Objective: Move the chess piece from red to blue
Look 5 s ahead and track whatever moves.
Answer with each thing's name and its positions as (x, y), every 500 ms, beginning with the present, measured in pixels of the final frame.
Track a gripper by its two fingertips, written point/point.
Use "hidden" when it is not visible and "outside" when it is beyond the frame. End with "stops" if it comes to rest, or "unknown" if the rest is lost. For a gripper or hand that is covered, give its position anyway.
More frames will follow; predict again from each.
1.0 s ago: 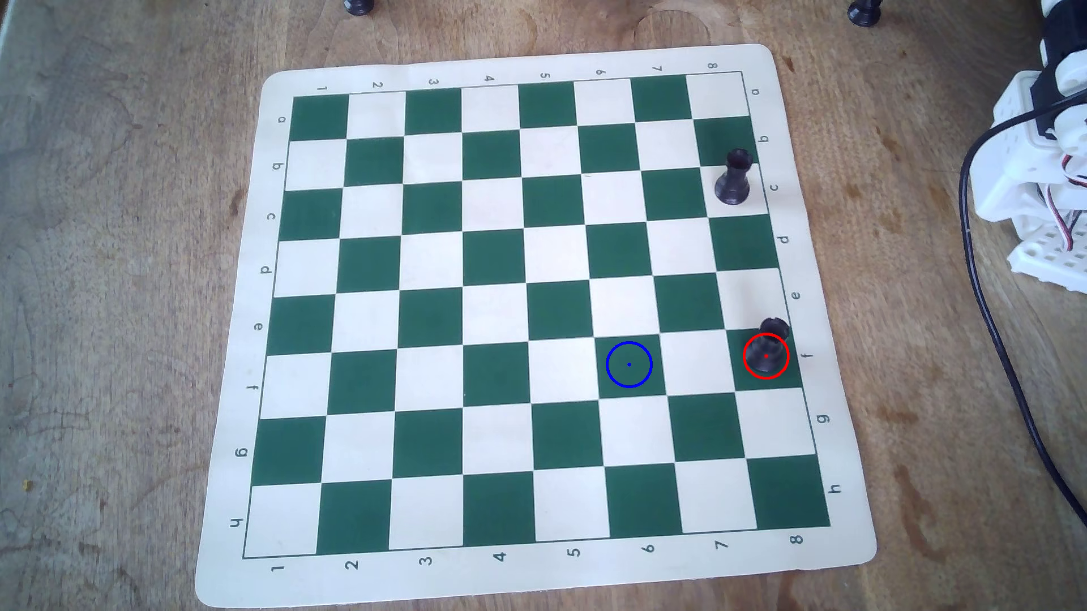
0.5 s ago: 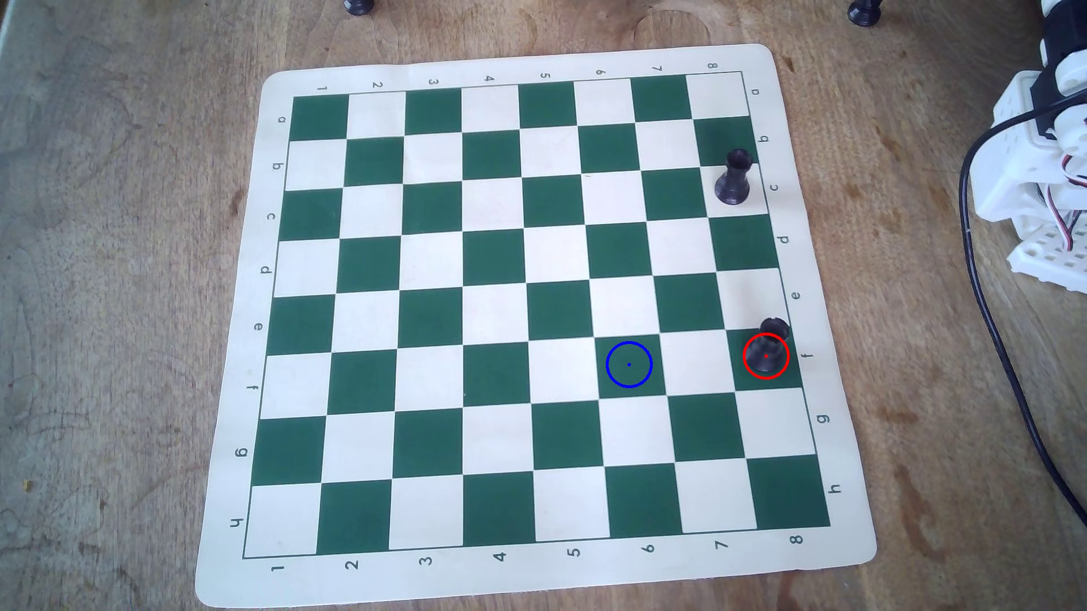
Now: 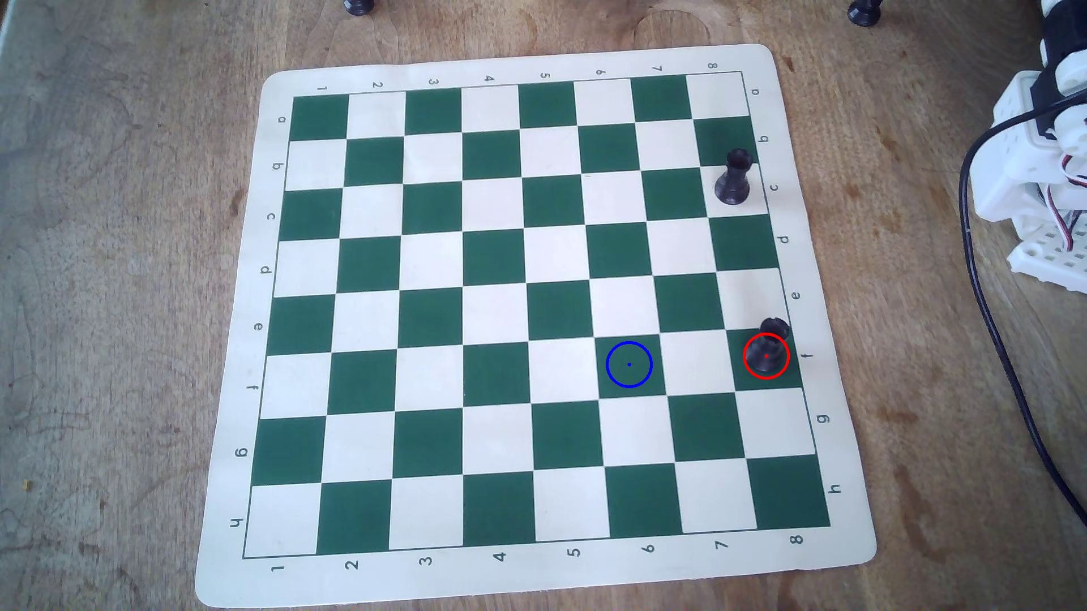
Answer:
gripper: outside outside outside outside outside/(834, 50) (901, 132)/(922, 194) (826, 219)/(849, 287) (811, 285)/(833, 348) (797, 302)/(821, 366) (774, 320)/(795, 379) (757, 320)/(773, 370)

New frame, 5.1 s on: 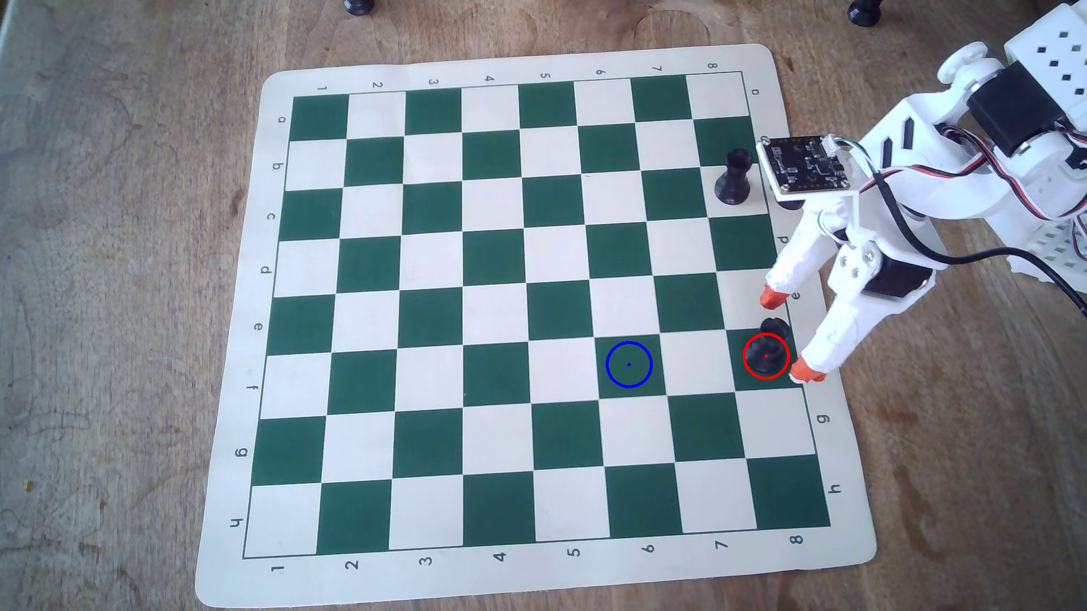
black chess rook: (769, 348) (769, 348) (769, 348) (768, 346) (762, 341) (715, 331) (669, 320) (633, 319) (635, 349) (632, 353) (628, 357)
gripper: (758, 321)/(772, 365) (740, 330)/(757, 377) (742, 329)/(757, 372) (749, 336)/(756, 352) (761, 340)/(765, 350) (771, 288)/(777, 298) (672, 293)/(676, 303) (616, 315)/(619, 326) (615, 351)/(617, 362) (616, 356)/(618, 366) (605, 363)/(613, 404)

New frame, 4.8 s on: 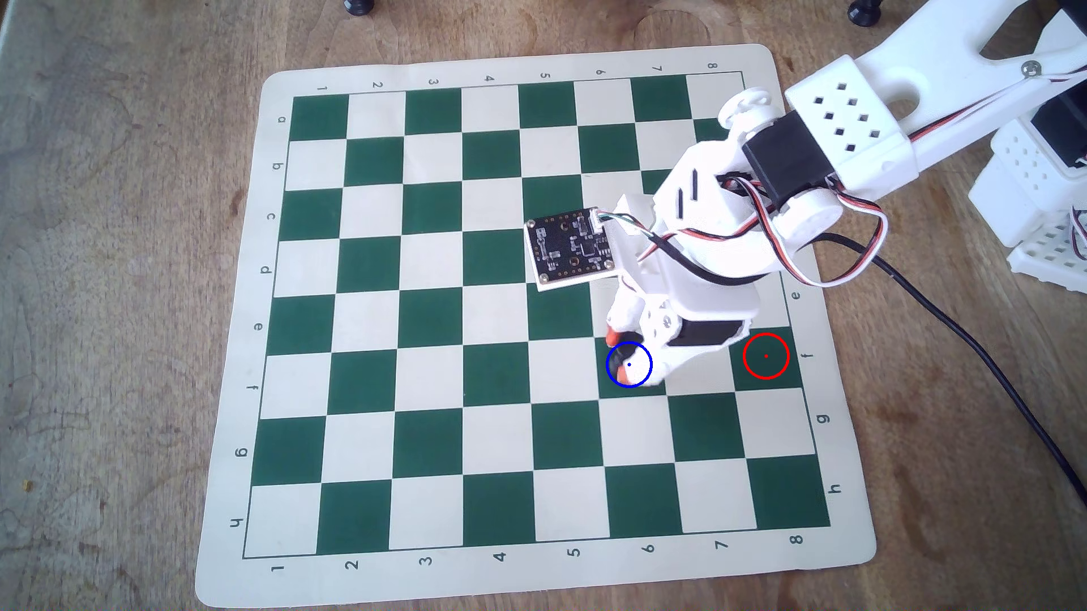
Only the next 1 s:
gripper: (610, 361)/(614, 376) (597, 355)/(606, 412) (661, 167)/(661, 168)

